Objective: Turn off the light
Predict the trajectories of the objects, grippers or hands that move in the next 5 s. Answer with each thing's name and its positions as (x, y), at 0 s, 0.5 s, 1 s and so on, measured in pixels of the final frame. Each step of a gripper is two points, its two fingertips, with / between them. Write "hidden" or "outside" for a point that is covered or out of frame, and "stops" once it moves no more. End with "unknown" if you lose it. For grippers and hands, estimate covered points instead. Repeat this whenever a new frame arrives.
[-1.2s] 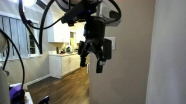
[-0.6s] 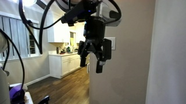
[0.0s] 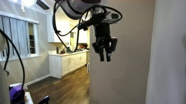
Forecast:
black robot gripper: (102, 61)/(109, 61) (106, 57)/(111, 57) (110, 54)/(113, 54) (113, 50)/(114, 50) (112, 50)/(113, 50) (111, 49)/(112, 49) (110, 48)/(111, 48) (108, 47)/(109, 47) (105, 48)/(106, 48) (102, 49)/(103, 49) (101, 50)/(103, 50)

